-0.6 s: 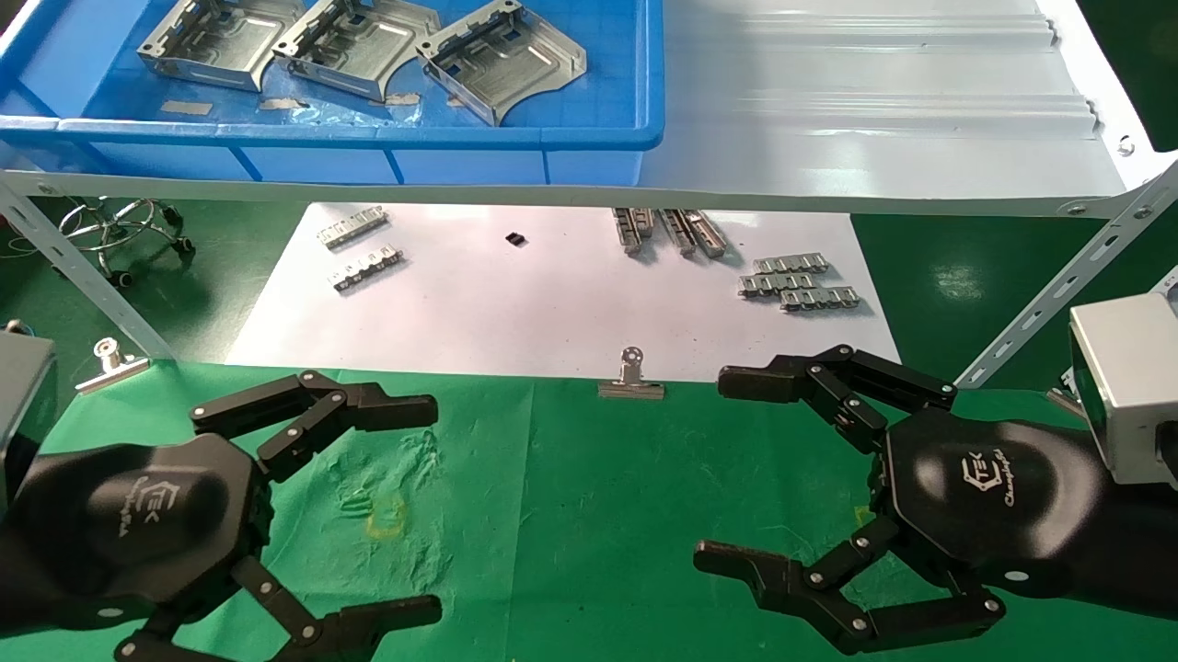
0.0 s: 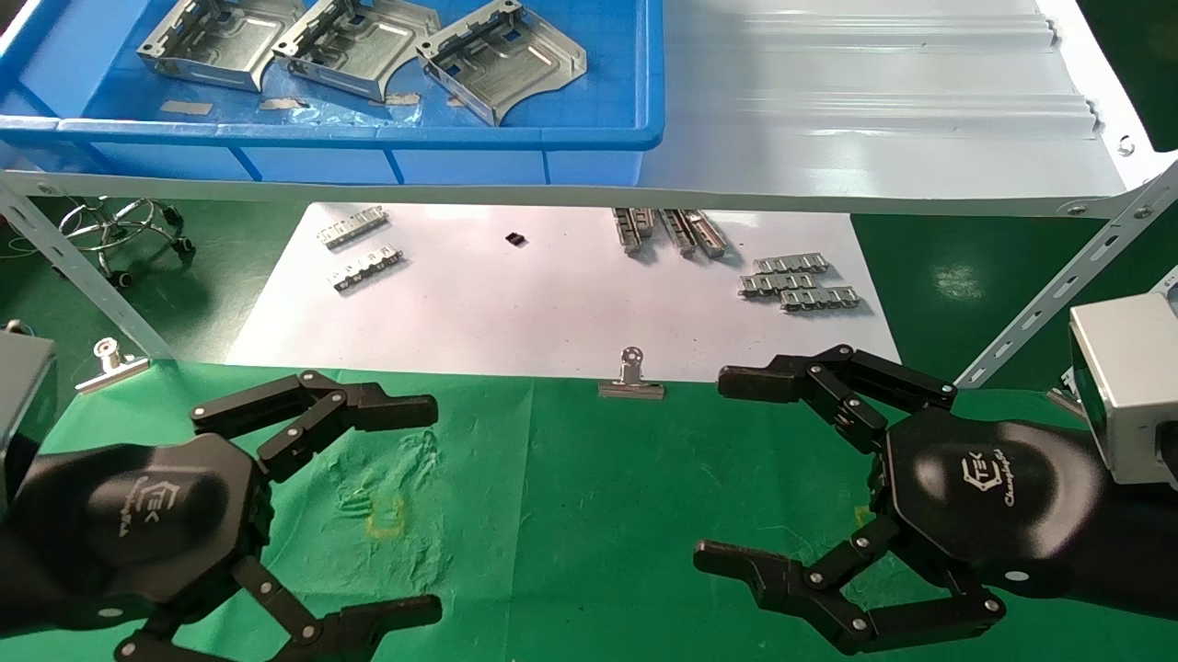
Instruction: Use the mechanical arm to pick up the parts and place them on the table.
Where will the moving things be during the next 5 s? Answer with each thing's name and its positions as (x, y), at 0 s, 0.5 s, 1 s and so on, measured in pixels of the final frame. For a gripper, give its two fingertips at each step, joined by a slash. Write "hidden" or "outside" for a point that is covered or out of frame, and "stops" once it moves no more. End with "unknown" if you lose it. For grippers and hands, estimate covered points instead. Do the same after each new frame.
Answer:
stamped metal bracket: (357, 44) (357, 44) (357, 44) (357, 44) (357, 44) (357, 44) (355, 46) (346, 36) (334, 6) (359, 100) (368, 233)
left gripper: (436, 410)/(440, 609) (414, 224)/(441, 357) (391, 37)/(442, 105) (398, 1)/(406, 18) (366, 8)/(356, 28) (356, 18)/(350, 39) (343, 19)/(346, 36) (337, 15)/(341, 24) outside (396, 39)/(405, 53) (396, 153)/(402, 168)
right gripper: (720, 381)/(696, 555) (703, 399)/(684, 525) (686, 417)/(672, 495) (677, 441)/(673, 469) stops

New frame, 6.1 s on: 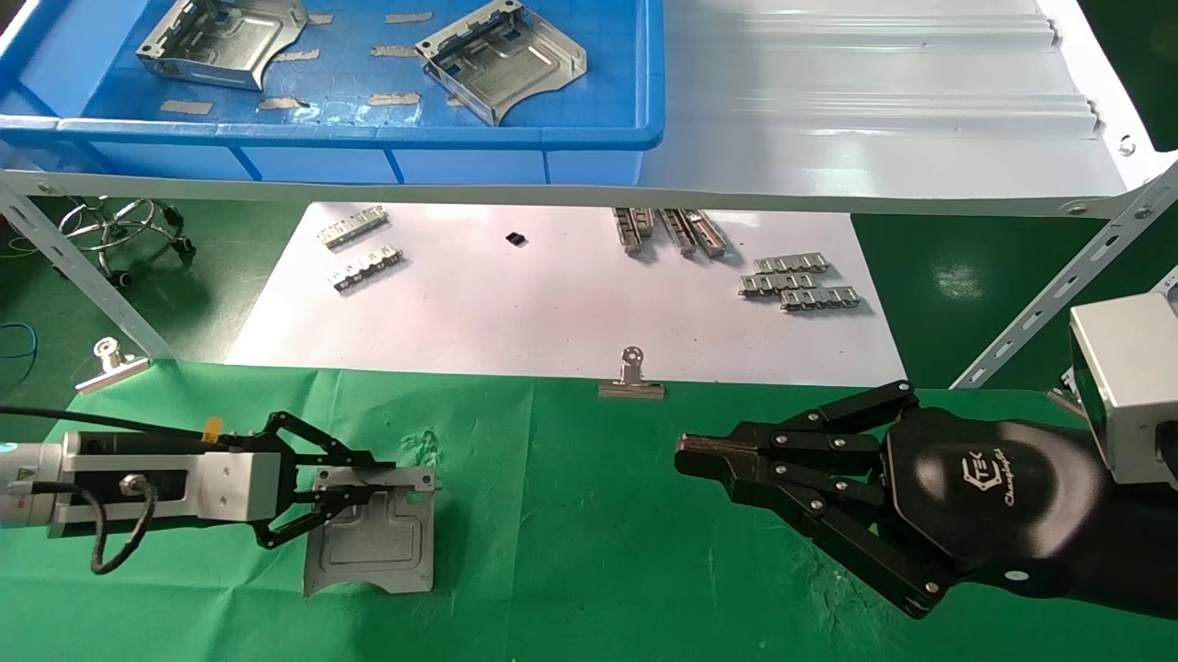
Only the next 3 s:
left gripper: (396, 467)/(392, 484) (405, 460)/(403, 489) (404, 439)/(403, 517) (412, 413)/(417, 527) (425, 390)/(436, 527) (432, 389)/(444, 549) (437, 408)/(442, 604)
right gripper: (677, 447)/(675, 460) (677, 447)/(675, 460) (677, 447)/(675, 460) (681, 433)/(673, 476) (693, 406)/(675, 511) (711, 386)/(689, 544) (719, 381)/(695, 555)

